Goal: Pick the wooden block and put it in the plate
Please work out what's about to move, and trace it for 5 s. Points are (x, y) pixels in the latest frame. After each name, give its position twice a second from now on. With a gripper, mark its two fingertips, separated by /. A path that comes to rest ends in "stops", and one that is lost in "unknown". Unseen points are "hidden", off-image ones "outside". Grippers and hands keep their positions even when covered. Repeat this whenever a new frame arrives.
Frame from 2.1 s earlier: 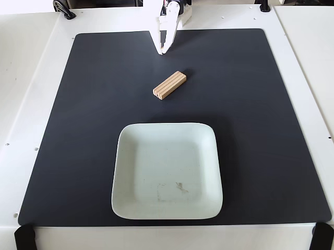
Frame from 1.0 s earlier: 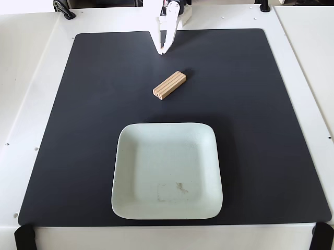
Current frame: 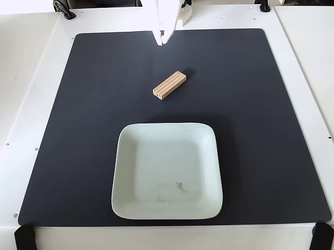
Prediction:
wooden block: (170, 85) (170, 85) (170, 85) (170, 85) (170, 85) (165, 84) (159, 78) (159, 68) (156, 85) (141, 132) (139, 166)
white robot gripper: (160, 45)/(164, 44) (161, 58)/(175, 58) (161, 70)/(185, 73) (161, 80)/(189, 84) (160, 84)/(186, 89) (158, 84)/(174, 88) (152, 79)/(169, 82) (150, 69)/(170, 73) (145, 85)/(169, 89) (130, 134)/(155, 137) (126, 165)/(154, 169)

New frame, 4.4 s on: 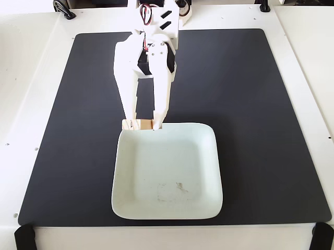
wooden block: (142, 124) (137, 164) (145, 175) (154, 186) (162, 197) stops
white robot gripper: (131, 127)/(156, 129) (126, 164)/(152, 169) (129, 168)/(163, 170) (132, 171)/(174, 172) (135, 174)/(185, 173) (132, 174)/(172, 174) (123, 157)/(139, 157) (129, 114)/(134, 113) (146, 68)/(151, 67) (162, 56)/(167, 55) (172, 50)/(176, 48)

